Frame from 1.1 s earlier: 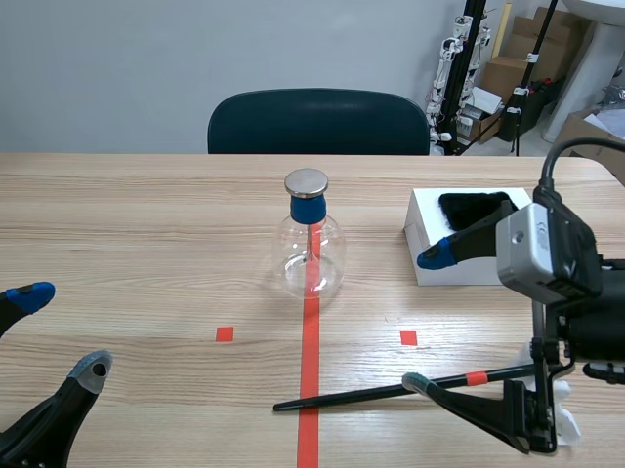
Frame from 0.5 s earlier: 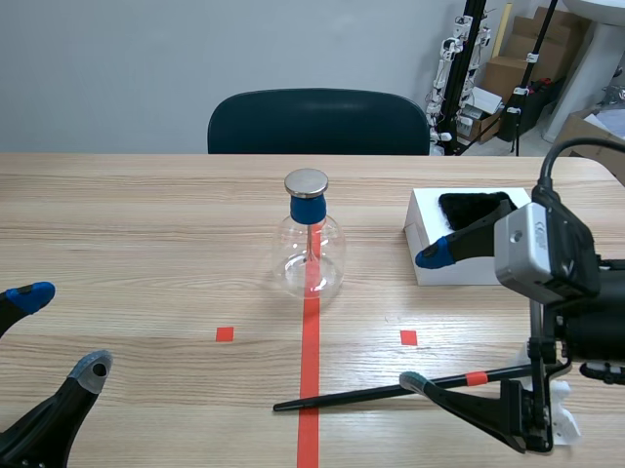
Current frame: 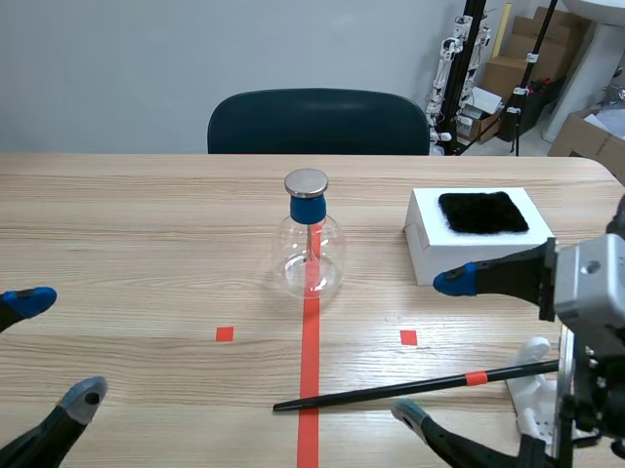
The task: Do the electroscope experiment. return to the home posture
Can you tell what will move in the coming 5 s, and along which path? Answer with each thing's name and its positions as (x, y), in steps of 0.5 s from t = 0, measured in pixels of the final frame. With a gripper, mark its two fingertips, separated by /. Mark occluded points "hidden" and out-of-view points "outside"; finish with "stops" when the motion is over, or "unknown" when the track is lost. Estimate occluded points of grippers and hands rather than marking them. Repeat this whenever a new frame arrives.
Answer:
robot's left gripper: (52, 299)/(95, 375) (37, 332)/(95, 438) (4, 324)/(87, 422) outside/(79, 359) outside/(85, 357) outside/(85, 357) outside/(85, 357) outside/(95, 368) stops
robot's right gripper: (406, 395)/(442, 285) (427, 359)/(475, 231) (444, 378)/(497, 253) (474, 394)/(536, 282) (475, 391)/(539, 283) stops

